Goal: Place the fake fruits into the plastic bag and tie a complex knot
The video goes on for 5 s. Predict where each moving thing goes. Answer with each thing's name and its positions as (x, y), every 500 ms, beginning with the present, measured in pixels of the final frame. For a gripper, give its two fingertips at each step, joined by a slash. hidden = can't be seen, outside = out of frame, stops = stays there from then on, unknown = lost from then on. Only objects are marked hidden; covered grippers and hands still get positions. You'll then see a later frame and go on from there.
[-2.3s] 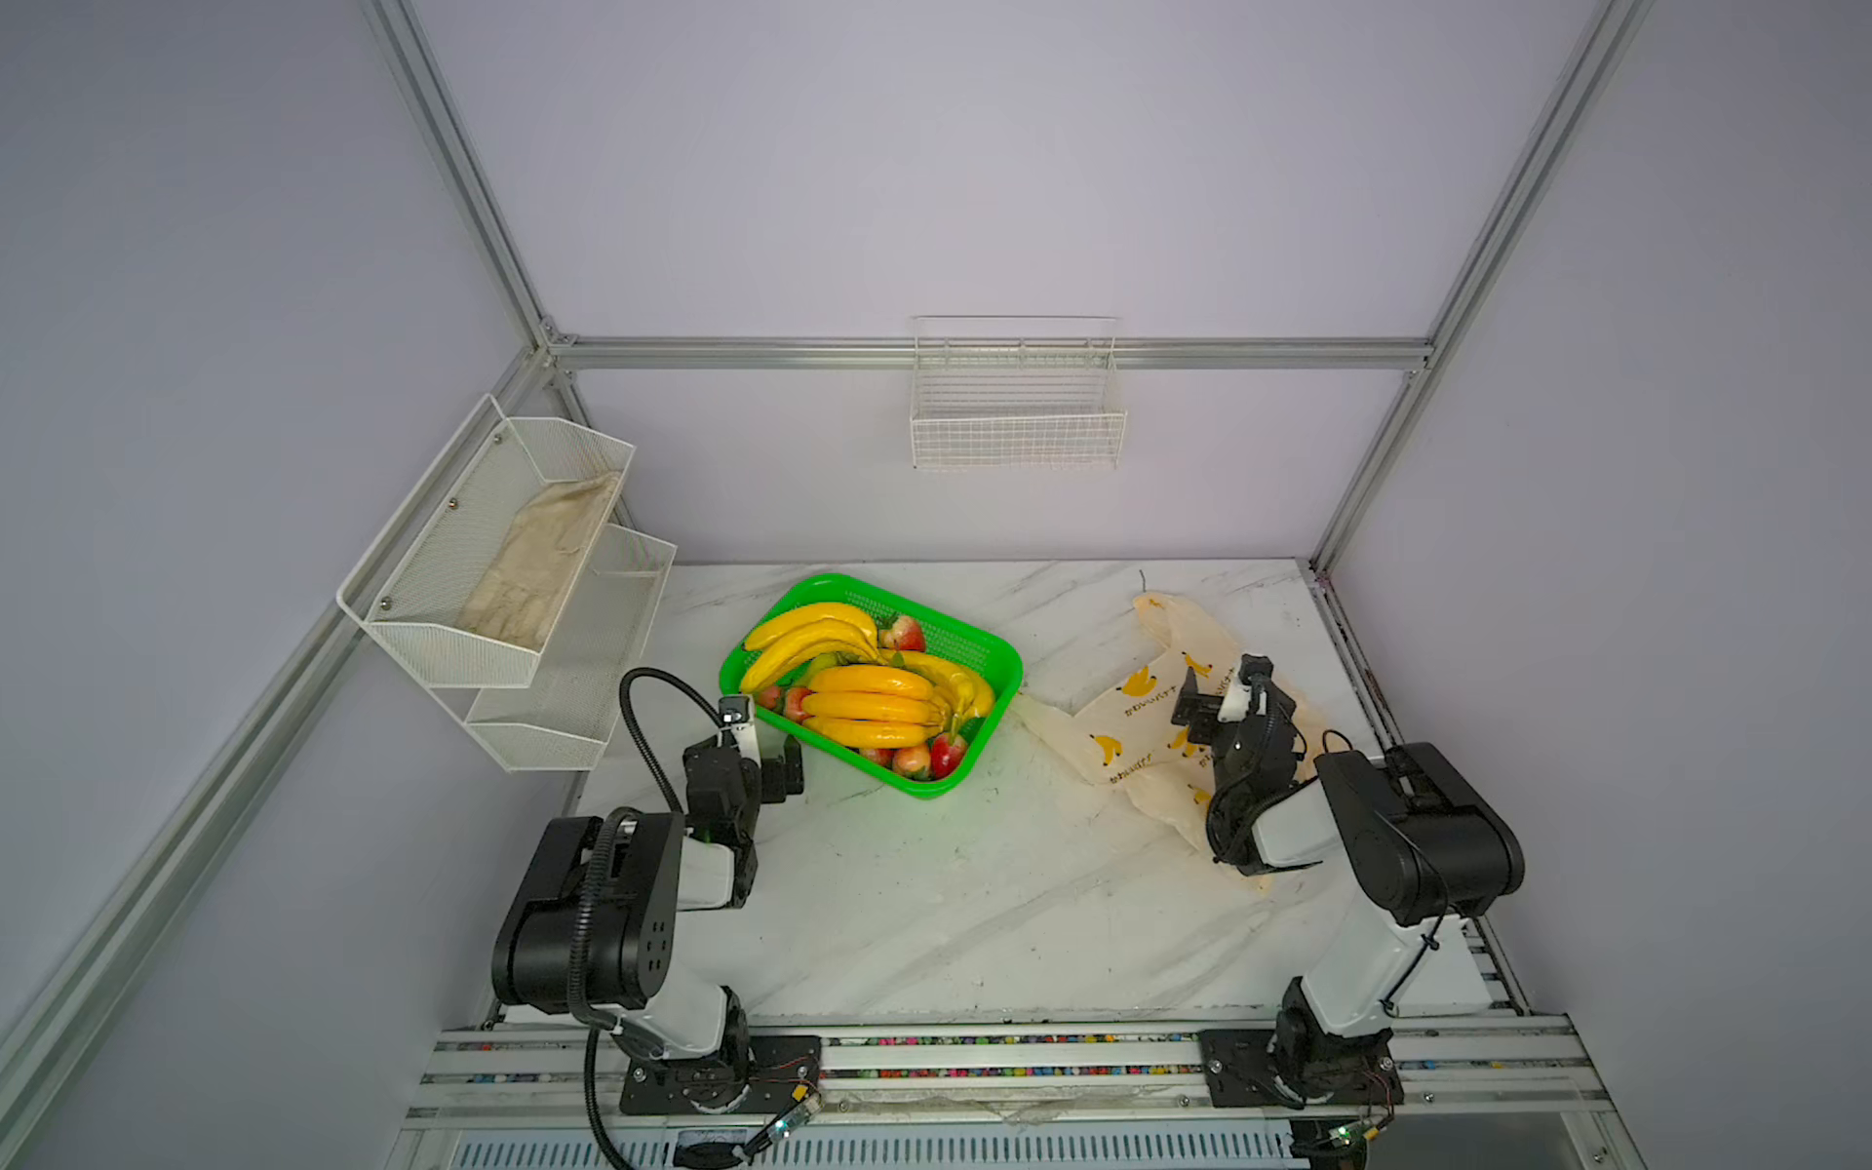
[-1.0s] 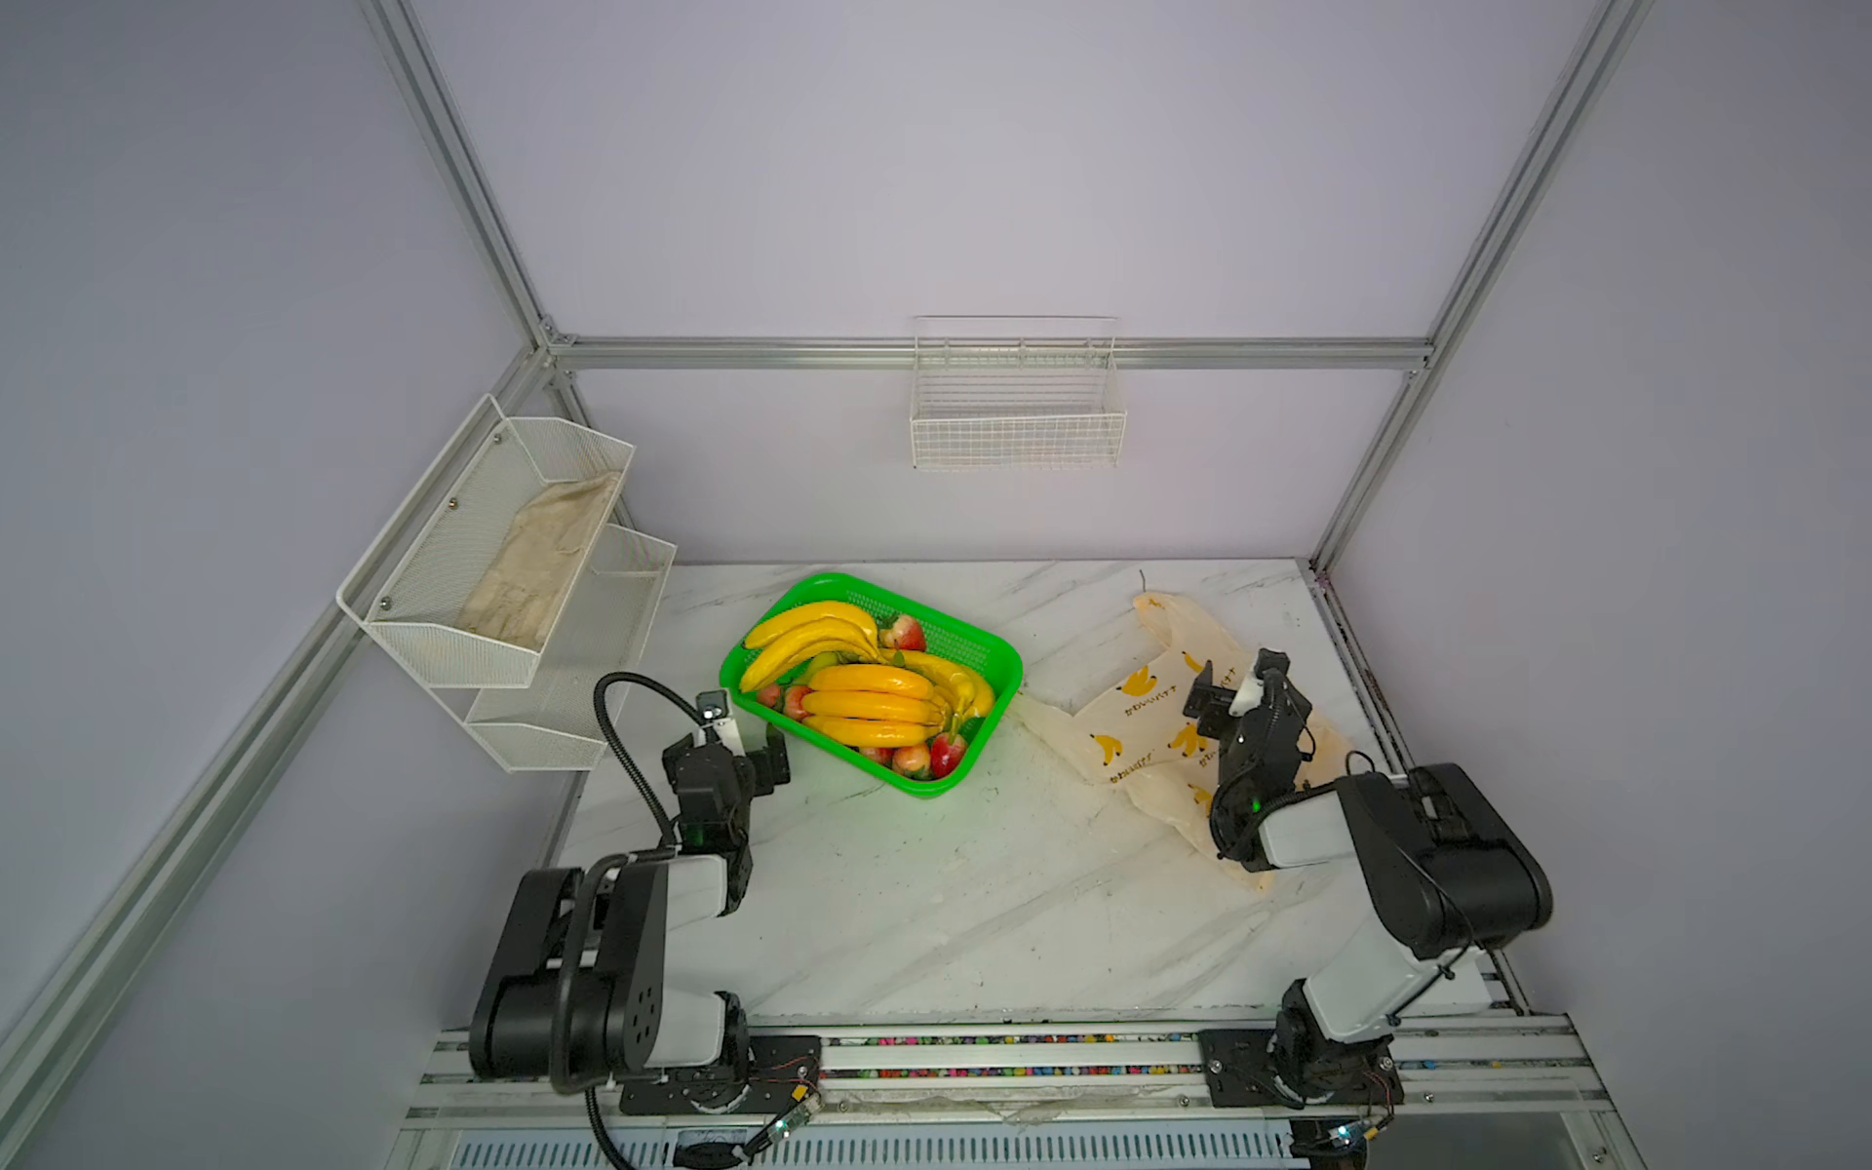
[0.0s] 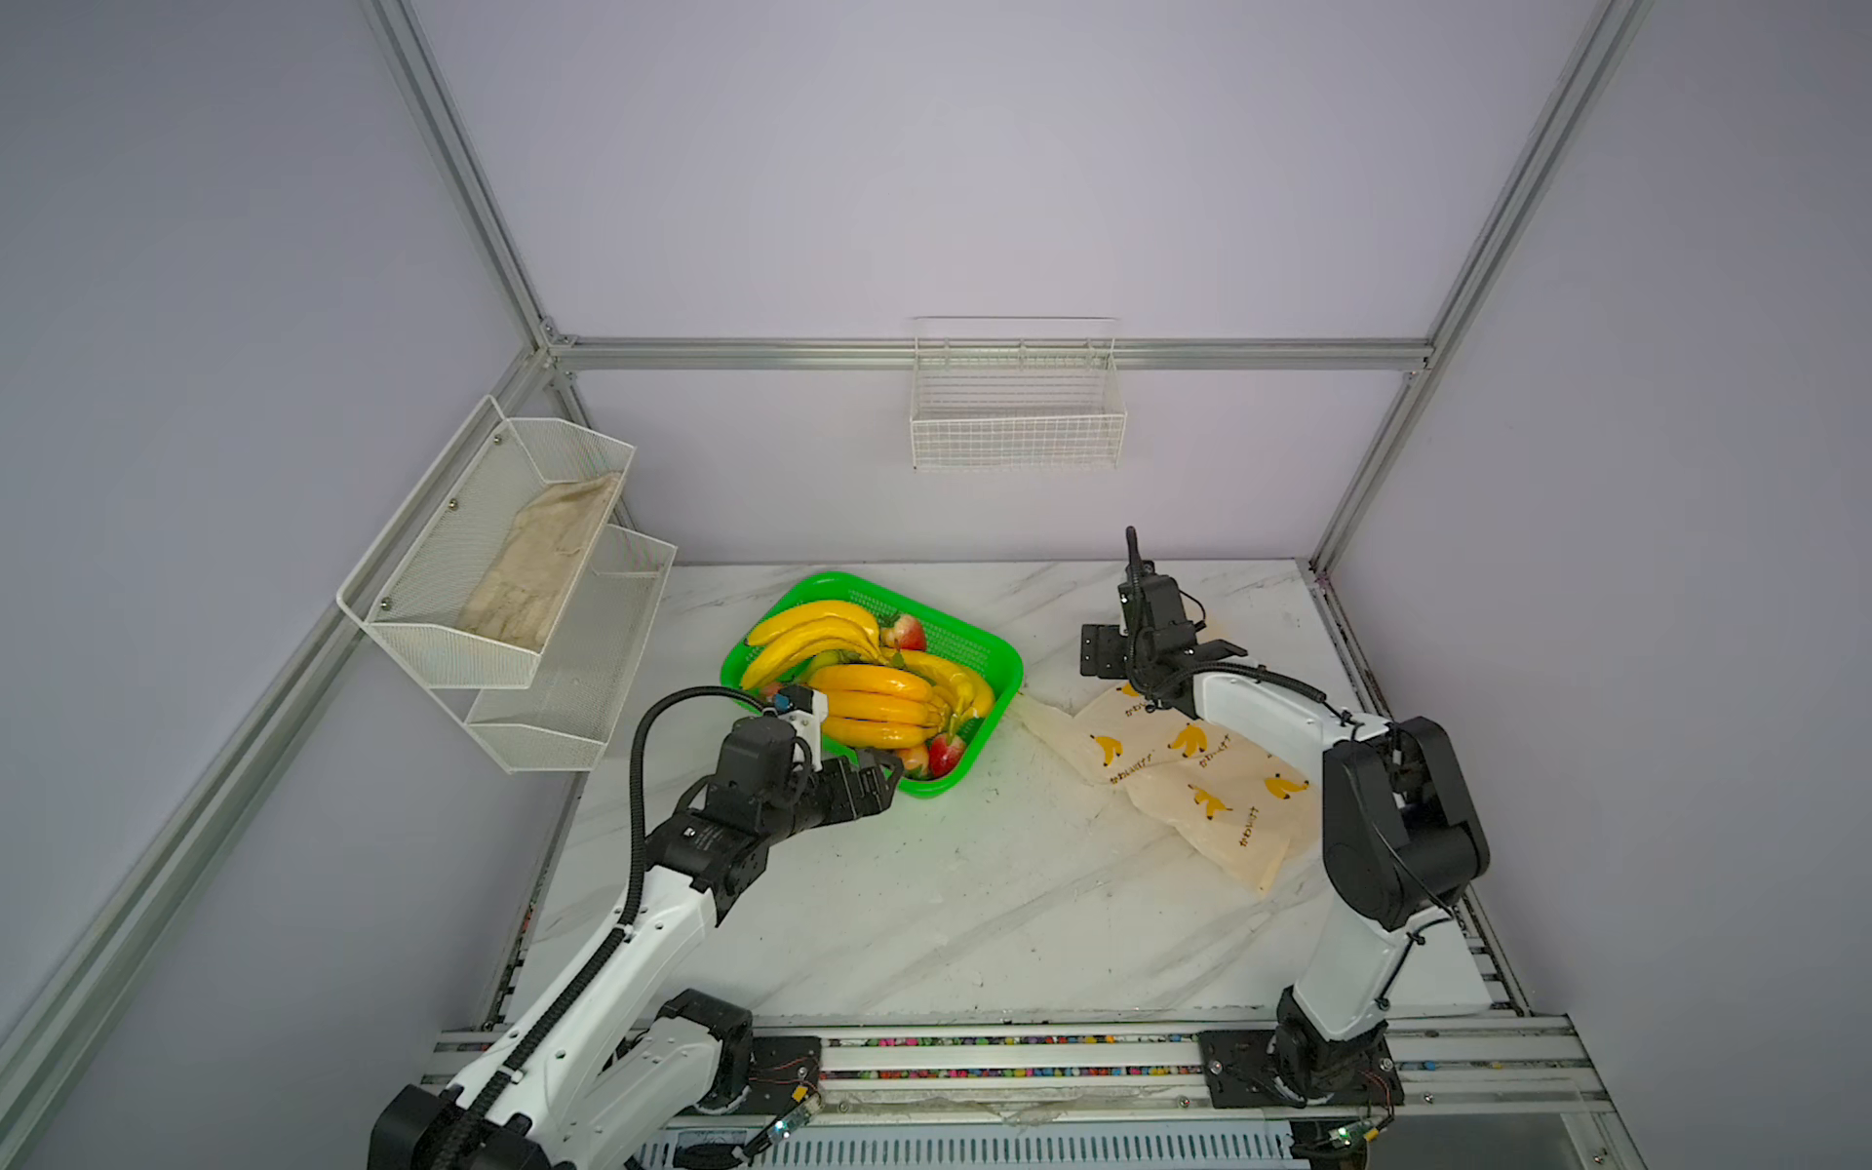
green plastic basket: (872, 682) (877, 673) (884, 645) (885, 629) stops
cream printed plastic bag: (1188, 755) (1188, 755) (1188, 755) (1186, 744) (1183, 727) (1170, 611) (1130, 673) (1103, 708) stops
red and cream fruit: (904, 635) (905, 625) (897, 599) (892, 584) (892, 583) (892, 582) (892, 582) (892, 582) (892, 582) (892, 582) hidden
robot's left gripper: (838, 778)/(899, 765) (898, 783)/(952, 776) (908, 721)/(961, 710) (892, 670)/(945, 660) (893, 661)/(950, 658) (905, 659)/(968, 665) (961, 611)/(1029, 649) (1014, 609)/(1017, 611) (1028, 608)/(1030, 609) (988, 594)/(1022, 605) (870, 622)/(937, 645)
robot's right gripper: (1091, 640)/(1151, 640) (1117, 649)/(1177, 654) (1119, 652)/(1175, 659) (1128, 667)/(1170, 671) (1170, 673)/(1171, 673) (1189, 551)/(1191, 551) (1155, 580)/(1156, 580) (1138, 613)/(1152, 608) (1116, 651)/(1163, 633) (1142, 621)/(1144, 620) (1127, 635)/(1129, 635)

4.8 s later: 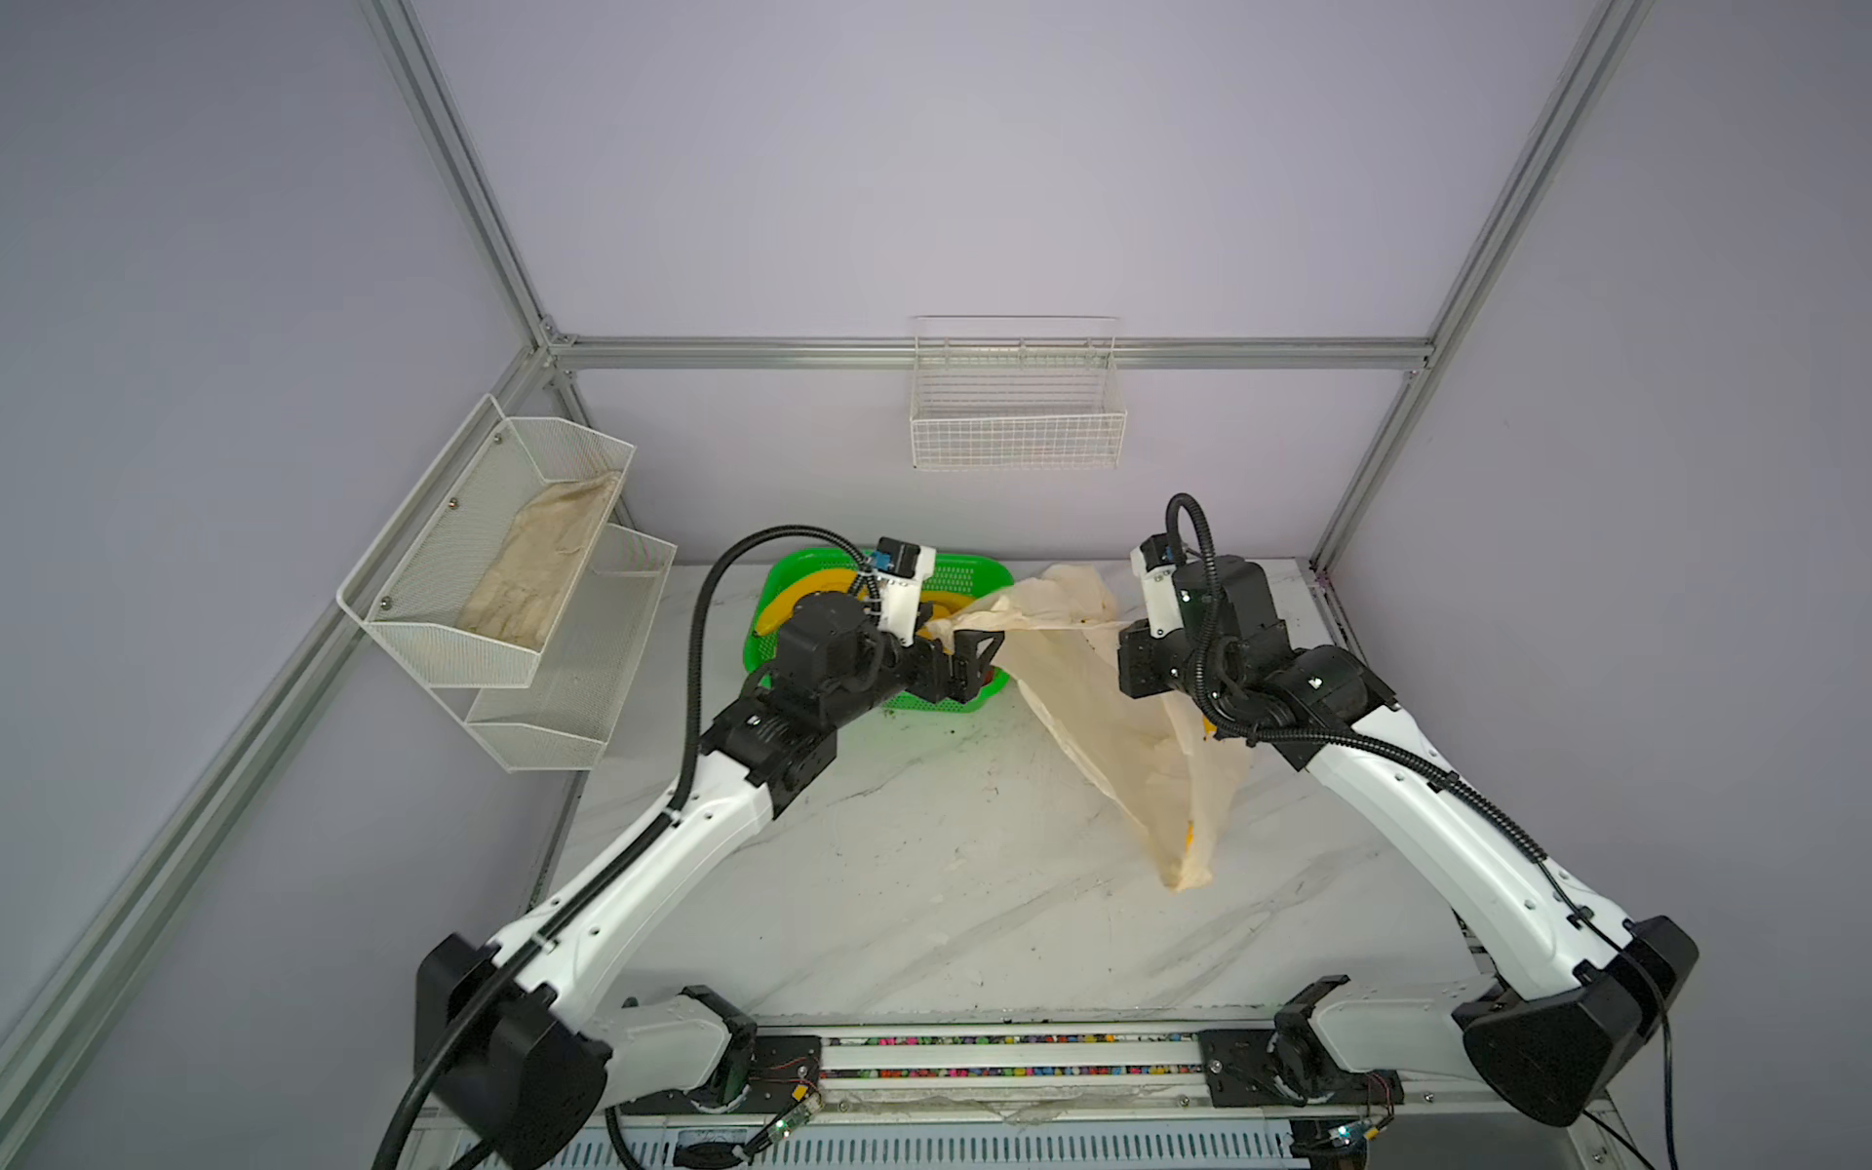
cream printed plastic bag: (1135, 714) (1085, 705) (1094, 679) stops
yellow banana bunch: (816, 608) (822, 605) (828, 603) (828, 603) (828, 603) (828, 603) (832, 595) (839, 582) (1015, 728) (1021, 722) (1025, 709)
robot's left gripper: (934, 608)/(1001, 632) (870, 643)/(935, 660) (745, 656)/(818, 656) (774, 592)/(826, 608) (793, 602)/(834, 620) (802, 599)/(826, 611) (776, 549)/(798, 556) (793, 595)/(819, 601) (972, 717)/(988, 733) (979, 719)/(997, 726) (994, 729)/(1012, 733)
robot's right gripper: (1126, 635)/(1127, 635) (1122, 628)/(1123, 628) (1133, 610)/(1134, 610) (1133, 610)/(1134, 609) (1133, 609)/(1134, 609) (1131, 609)/(1133, 609) (1128, 611)/(1129, 611) (1118, 602)/(1120, 601) (1103, 593)/(1105, 593) (1110, 591)/(1112, 591) (1077, 623)/(1079, 623)

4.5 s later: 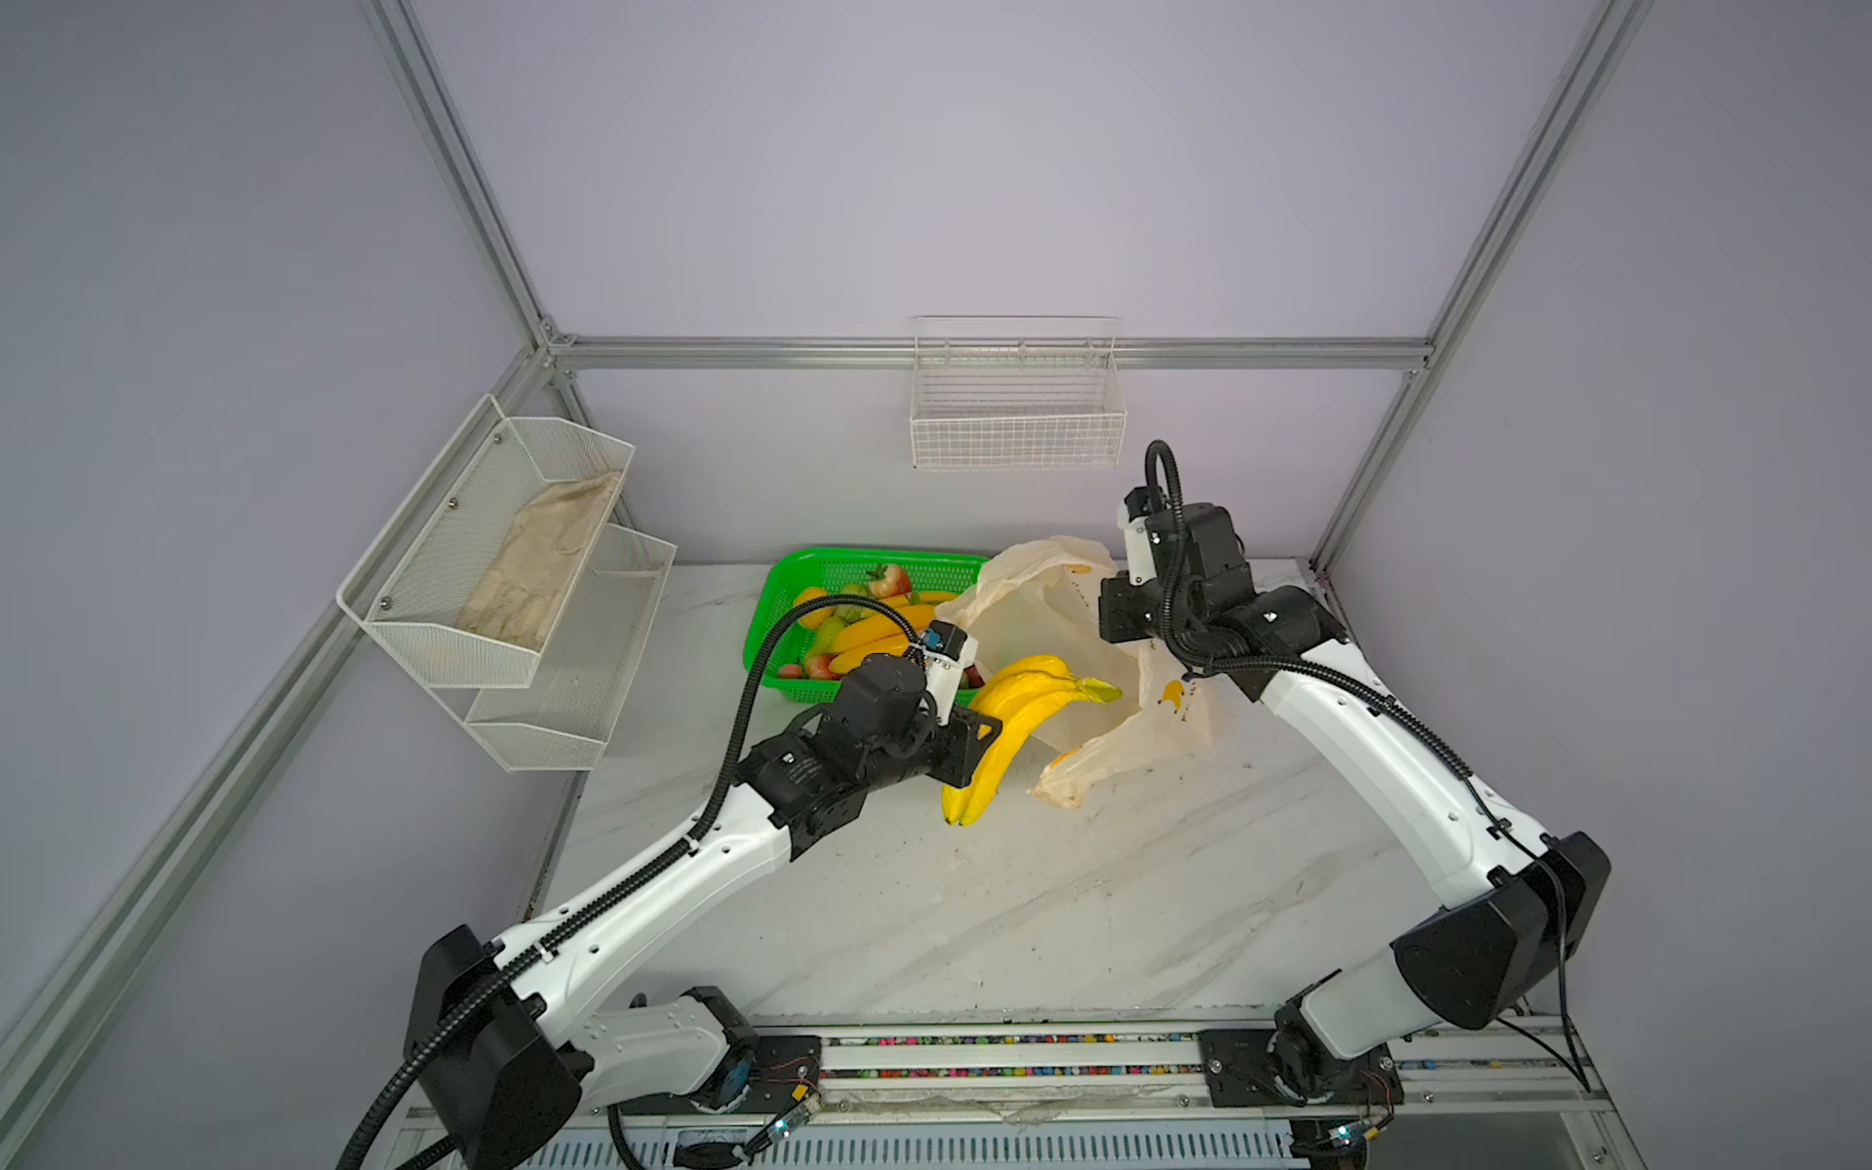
cream printed plastic bag: (1088, 667) (1090, 675) (1092, 684) (1089, 687) (1064, 673) (1061, 710) (1072, 717) (1084, 714) stops
yellow banana bunch: (1021, 722) (1025, 709) (1029, 695) (1033, 685) (1038, 687) (1050, 713) (1064, 723) (1078, 728) stops
robot's left gripper: (979, 719)/(997, 726) (994, 729)/(1012, 733) (1018, 691)/(1037, 693) (1007, 686)/(1024, 680) (1024, 650)/(1041, 636) (1028, 718)/(1048, 702) (984, 700)/(1024, 690) (976, 736)/(1020, 728) (1023, 761)/(1025, 761) (1053, 727)/(1054, 727) (925, 699)/(969, 702)
robot's right gripper: (1110, 591)/(1112, 591) (1077, 623)/(1079, 623) (1052, 642)/(1054, 642) (1059, 641)/(1061, 641) (1017, 661)/(1018, 661) (1026, 650)/(1027, 651) (1080, 632)/(1081, 632) (1083, 630)/(1084, 630) (1104, 608)/(1106, 608) (1158, 580)/(1159, 580) (1142, 581)/(1144, 581)

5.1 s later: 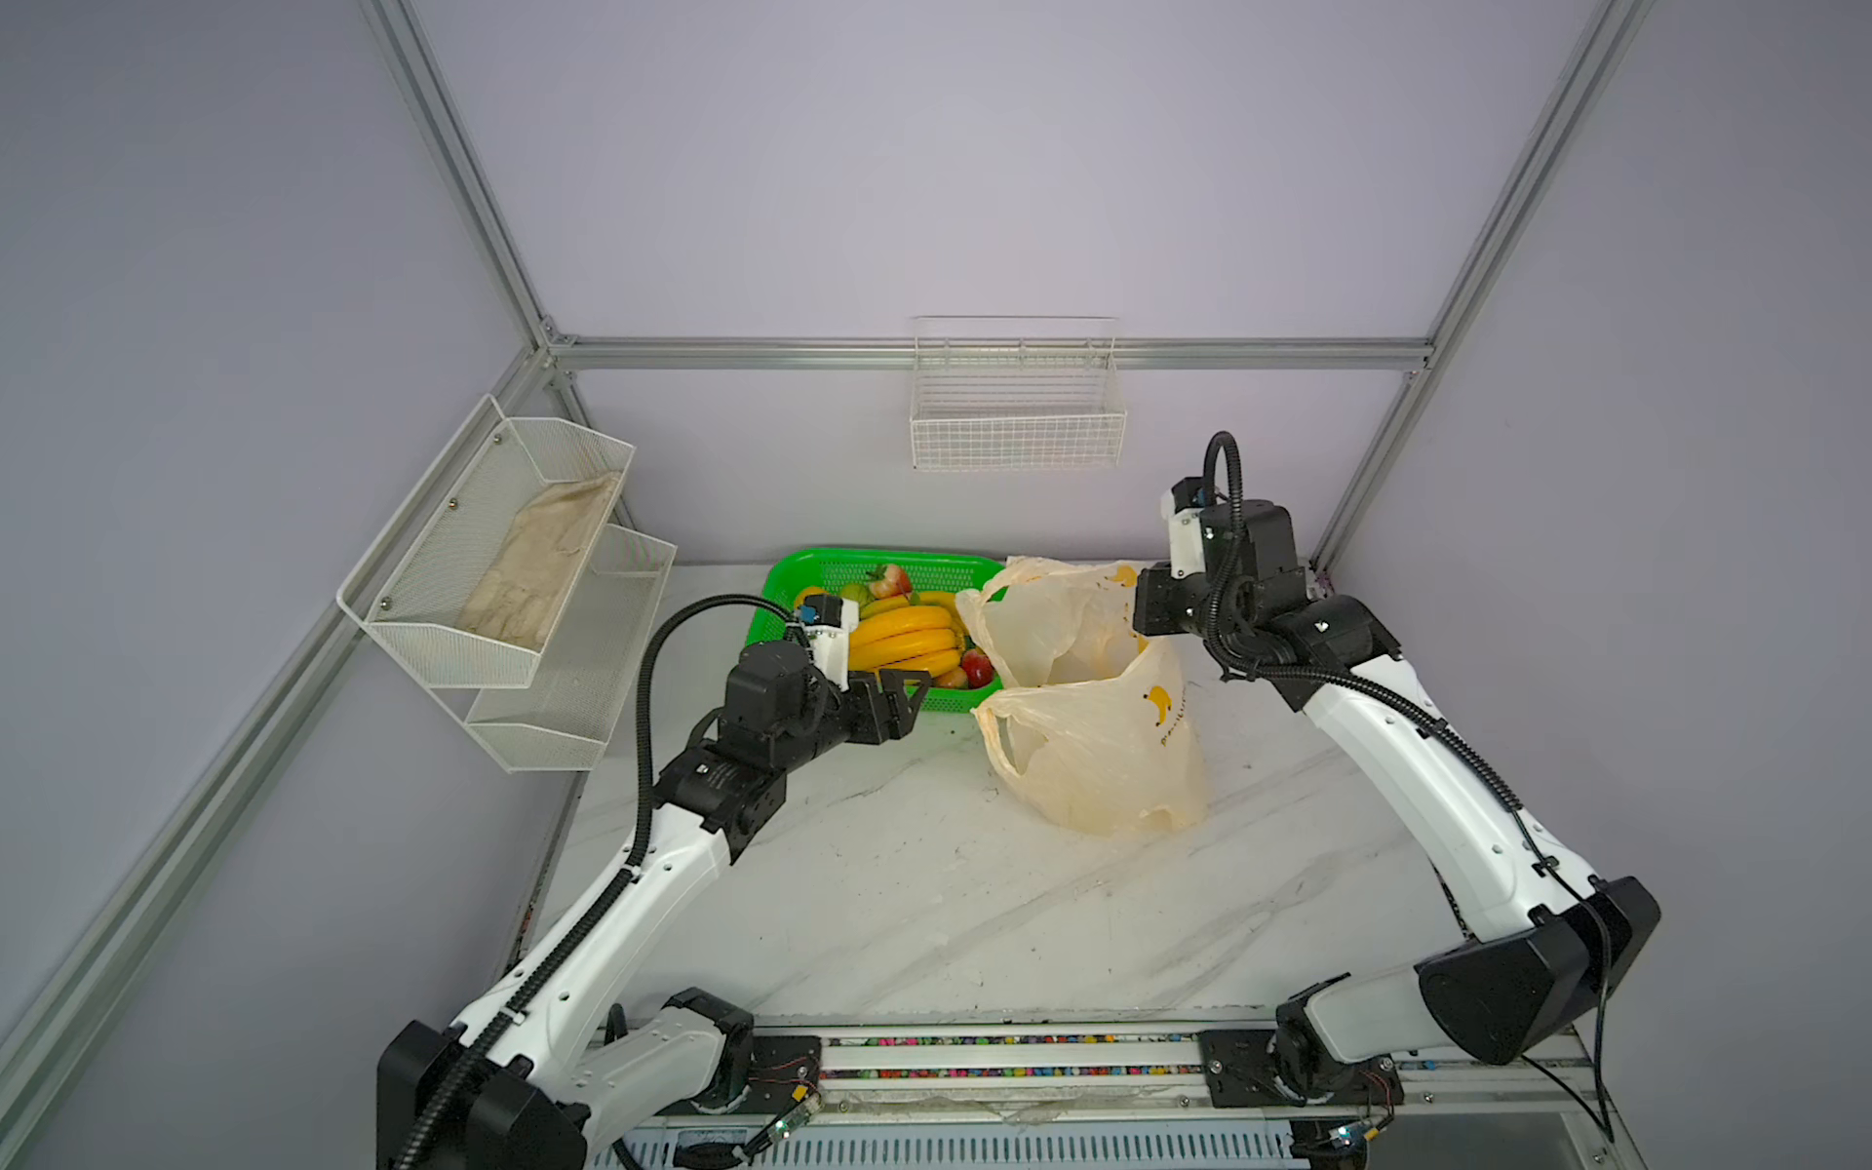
yellow-orange fruit: (813, 608) hidden hidden hidden hidden hidden hidden hidden (1022, 654) (1060, 678) (1072, 694)
robot's left gripper: (879, 678)/(930, 680) (780, 614)/(830, 598) (788, 610)/(830, 595) (795, 608)/(838, 593) (798, 606)/(842, 590) (804, 603)/(838, 592) (784, 554)/(820, 543) (803, 599)/(846, 591) (1021, 655)/(1062, 674) (1035, 672)/(1075, 690) (1057, 690)/(1096, 707)

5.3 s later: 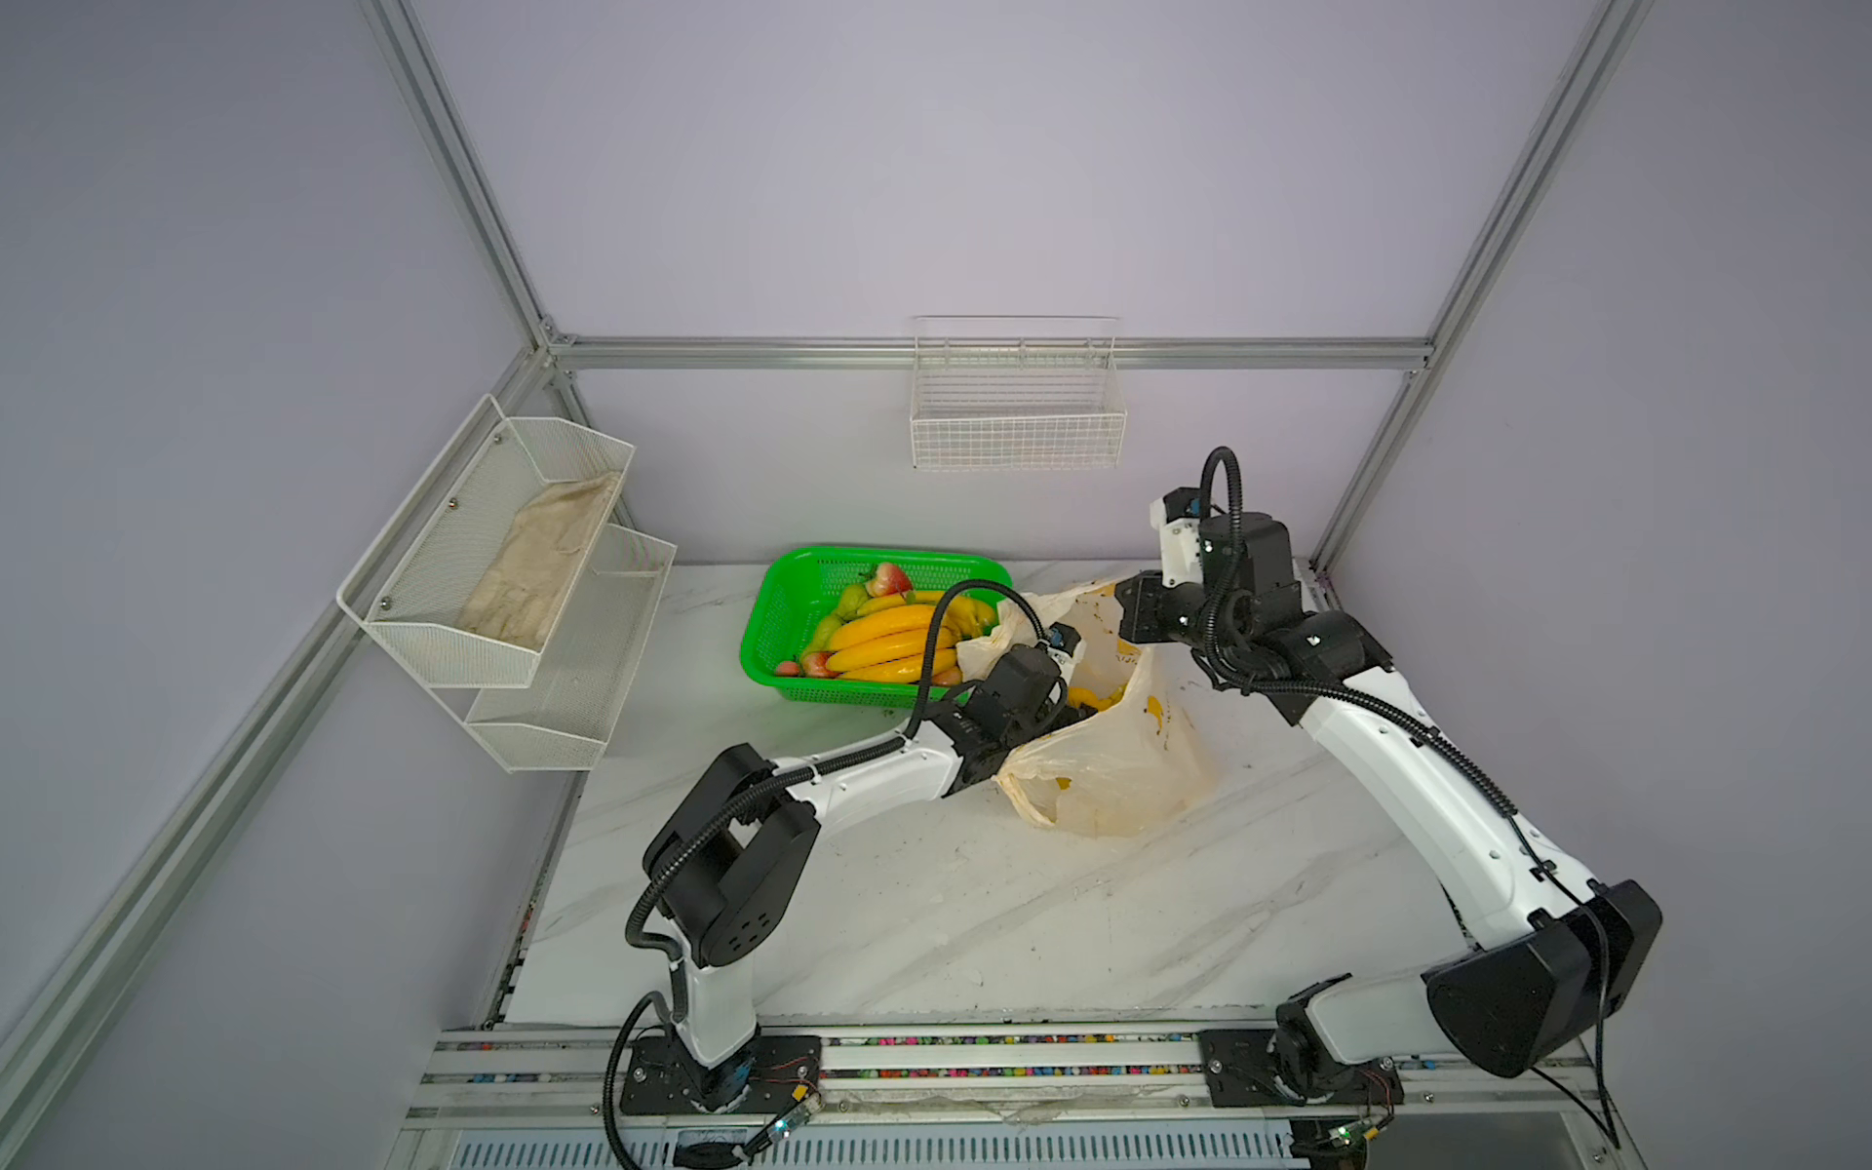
robot's left gripper: (1054, 702)/(1099, 721) (1040, 673)/(1091, 697) (1033, 681)/(1065, 704) (873, 630)/(927, 638) (832, 605)/(888, 603) (829, 570)/(879, 561) (861, 572)/(904, 560) (867, 572)/(903, 558) (871, 577)/(896, 568) (845, 539)/(872, 531) (830, 525)/(860, 516)
robot's right gripper: (1120, 588)/(1121, 588) (1132, 586)/(1134, 585) (1132, 602)/(1134, 602) (1148, 602)/(1149, 602) (1159, 590)/(1160, 590) (1145, 592)/(1146, 592) (1144, 591)/(1145, 591) (1143, 591)/(1144, 591) (1141, 590)/(1142, 590) (1140, 590)/(1141, 590) (1125, 587)/(1126, 587)

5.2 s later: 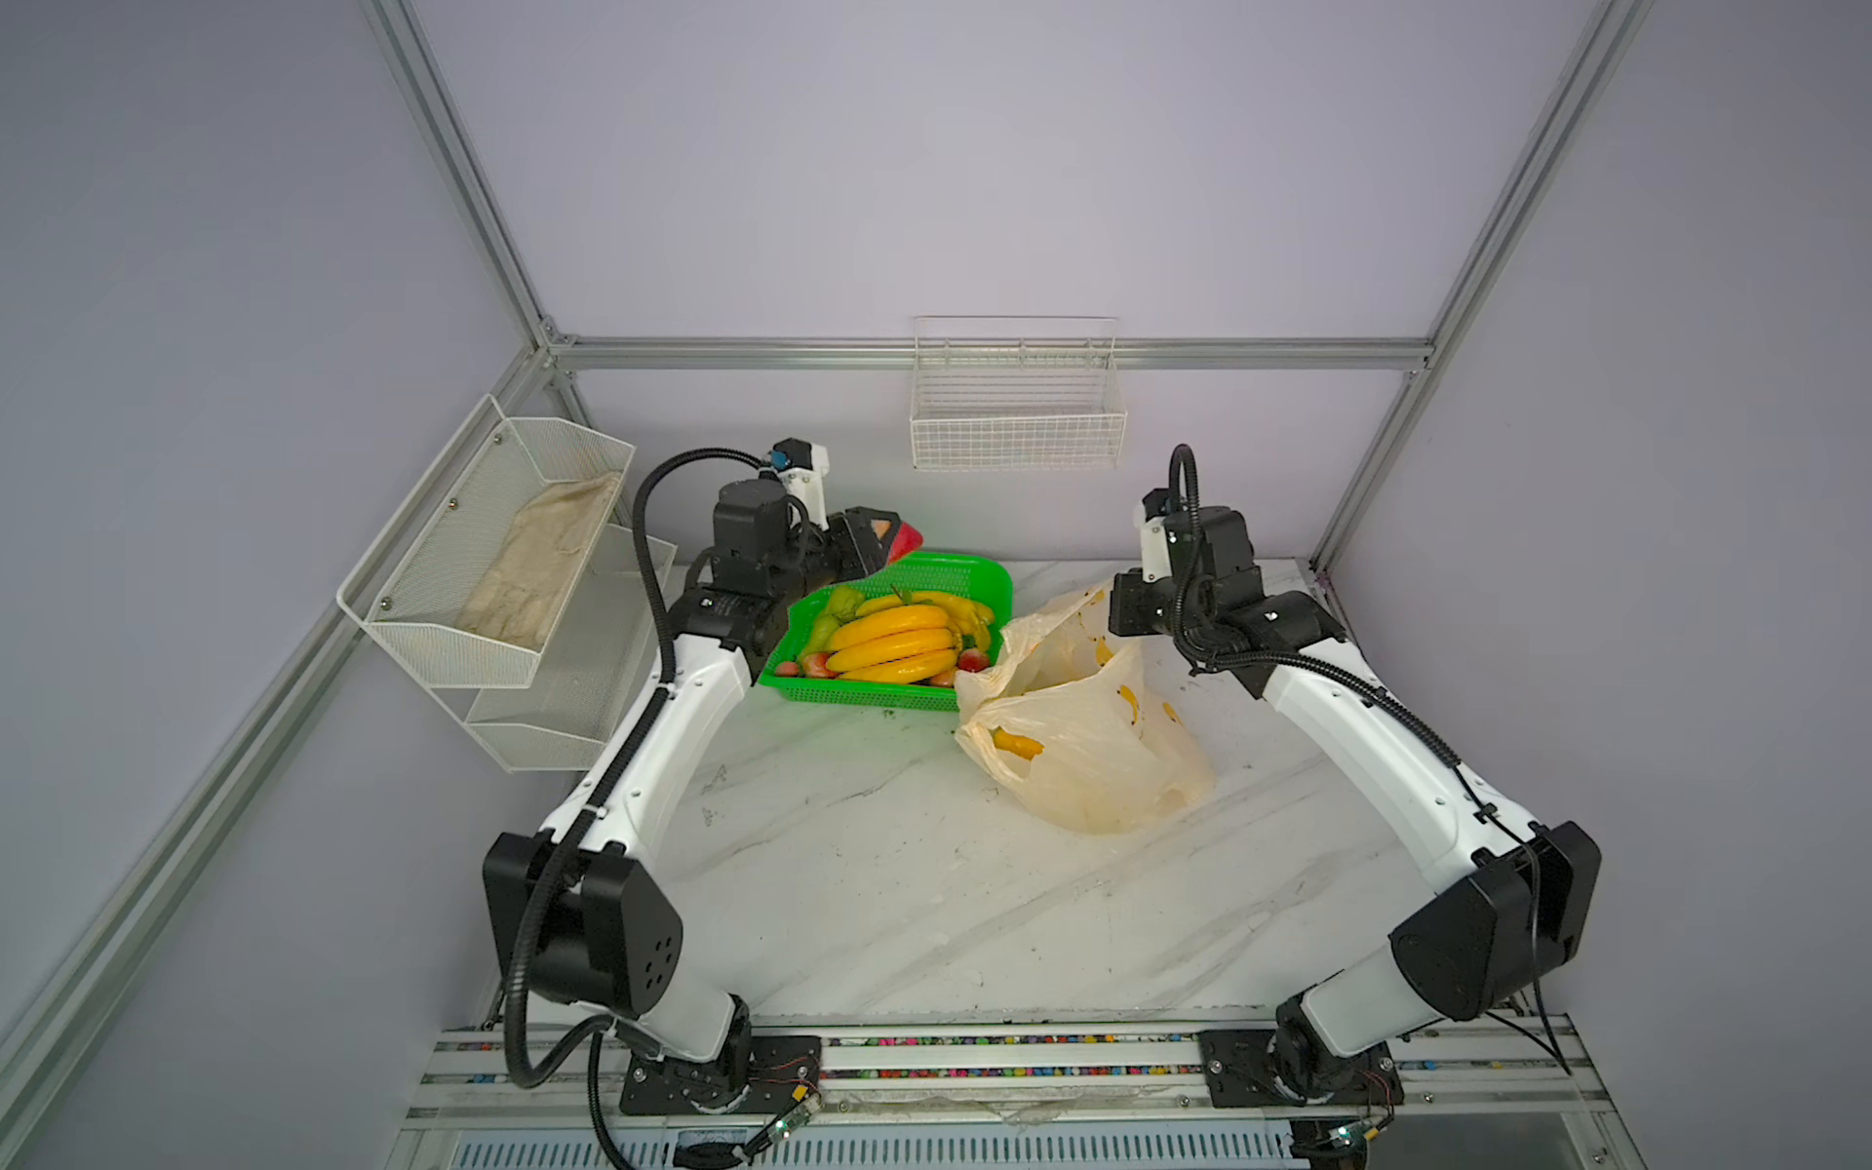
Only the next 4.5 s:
red and cream fruit: (895, 538) (1017, 595) (1068, 654) hidden hidden (1033, 769) stops
robot's left gripper: (866, 526)/(896, 520) (1002, 575)/(1033, 585) (1034, 624)/(1067, 634) (1073, 680)/(1104, 693) (1070, 710)/(1109, 722) (1057, 682)/(1101, 703) (1008, 641)/(1038, 665) (869, 635)/(929, 640) (872, 629)/(930, 665) (904, 614)/(951, 663)

